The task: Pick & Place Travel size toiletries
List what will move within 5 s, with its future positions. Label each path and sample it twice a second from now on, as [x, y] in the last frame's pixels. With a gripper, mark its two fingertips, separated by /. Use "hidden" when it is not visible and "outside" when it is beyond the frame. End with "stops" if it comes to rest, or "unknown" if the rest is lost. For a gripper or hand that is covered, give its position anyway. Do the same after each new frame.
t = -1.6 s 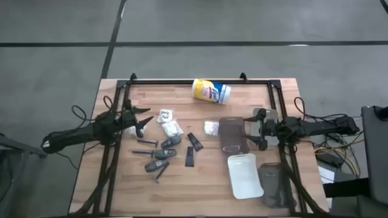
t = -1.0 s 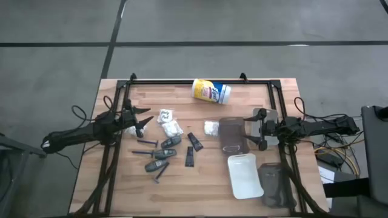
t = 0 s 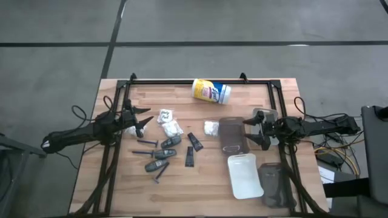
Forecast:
robot's right gripper: [244, 135]/[242, 123] [235, 136]/[235, 124] [214, 137]/[215, 123] [206, 143]/[208, 129] [208, 145]/[209, 131] [207, 137]/[210, 123] [205, 129]/[210, 116] [206, 131]/[210, 118] [208, 133]/[210, 120] [207, 134]/[209, 121] [208, 138]/[209, 125]

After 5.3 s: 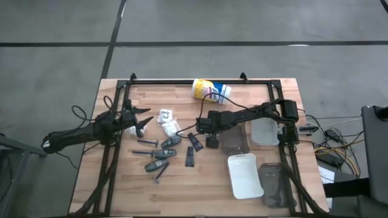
white plastic packet: [212, 128] hidden hidden hidden [218, 124] [225, 125] [234, 124] [234, 125] [230, 128] stops
robot's right gripper: [208, 138]/[209, 125] [208, 135]/[209, 128] [209, 133]/[209, 132] [206, 131]/[206, 131] [211, 125]/[211, 125] [223, 125]/[223, 125] [236, 121]/[236, 120] [232, 124]/[233, 123] [227, 129]/[228, 127] [226, 131]/[229, 125] [225, 131]/[229, 122]

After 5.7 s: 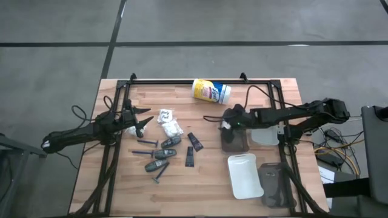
robot's right gripper: [218, 128]/[223, 118] [212, 122]/[216, 111] [202, 120]/[205, 111] [188, 123]/[190, 114] [178, 128]/[181, 117] [184, 135]/[188, 126] [188, 137]/[192, 131] [189, 137]/[195, 129] [189, 139]/[194, 131] [191, 139]/[195, 133] [191, 138]/[194, 134]

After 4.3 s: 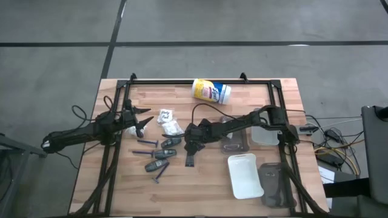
small black tube: [196, 142] [197, 142] [198, 140] [198, 139] hidden hidden hidden hidden [259, 128] stops
robot's right gripper: [190, 139]/[195, 132] [191, 138]/[194, 134] [191, 138]/[194, 133] [193, 133]/[195, 128] [206, 132]/[208, 127] [223, 130]/[225, 126] [242, 122]/[245, 119] [254, 120]/[259, 118] [258, 119]/[263, 119] stops

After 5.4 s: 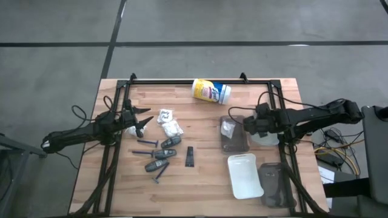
robot's right gripper: [250, 117]/[259, 115] [245, 118]/[255, 114] [238, 117]/[246, 114] [227, 116]/[233, 113] [212, 126]/[218, 120] [196, 139]/[200, 130] [194, 143]/[198, 132] [194, 143]/[197, 134] [191, 142]/[194, 134] [191, 143]/[193, 133] [189, 148]/[191, 138]

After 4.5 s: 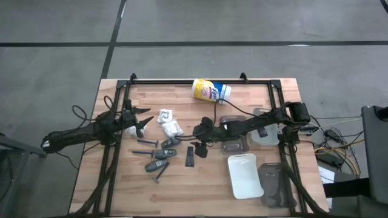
robot's right gripper: [191, 143]/[193, 133] [189, 148]/[191, 138] [190, 152]/[186, 143] [195, 154]/[189, 147] [195, 154]/[186, 148] [194, 152]/[186, 147] [195, 155]/[188, 150] [194, 153]/[191, 150] [193, 153]/[190, 148] [193, 149]/[192, 147] [193, 154]/[189, 147]

